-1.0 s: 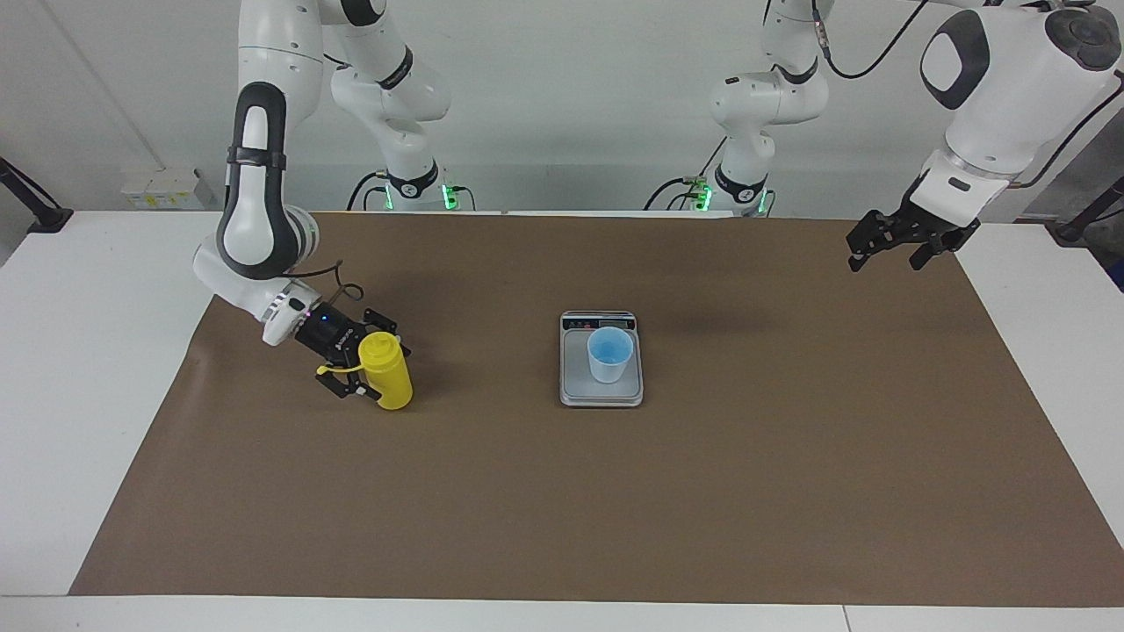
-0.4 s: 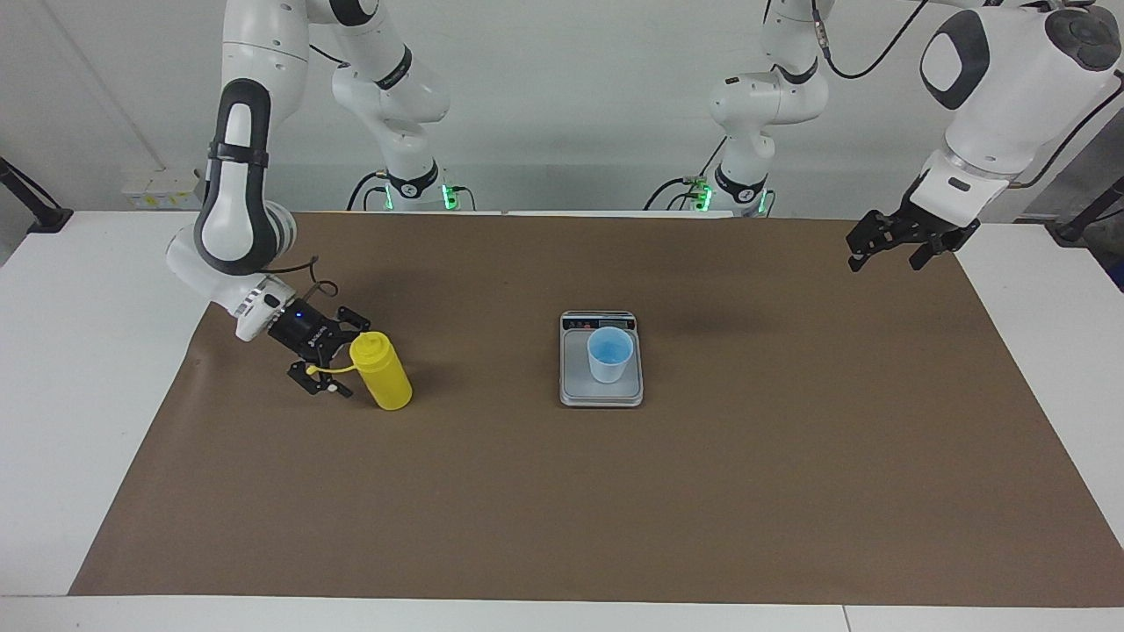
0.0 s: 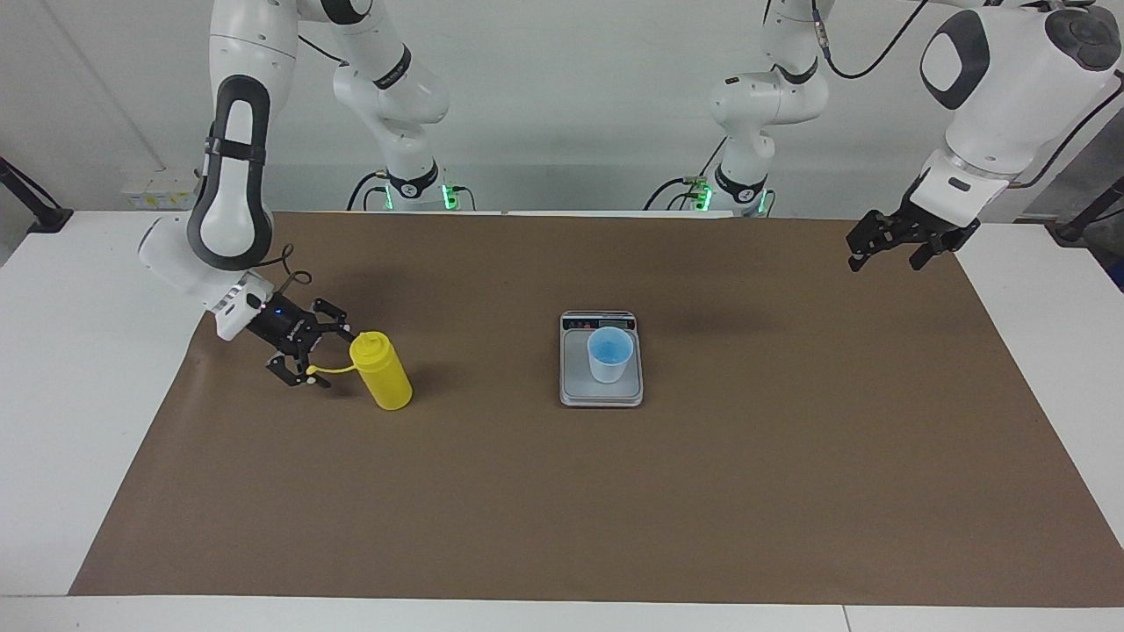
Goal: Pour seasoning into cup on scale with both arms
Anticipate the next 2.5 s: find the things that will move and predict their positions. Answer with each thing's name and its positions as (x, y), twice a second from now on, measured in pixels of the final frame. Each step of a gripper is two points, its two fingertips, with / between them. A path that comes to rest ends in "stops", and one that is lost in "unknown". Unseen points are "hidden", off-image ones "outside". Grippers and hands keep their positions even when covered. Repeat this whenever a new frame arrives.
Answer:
robot's right gripper: (330, 385)/(356, 345) (291, 362)/(327, 323) (278, 330)/(328, 301) (284, 287)/(342, 278) (268, 255)/(331, 258) (265, 251)/(329, 256)

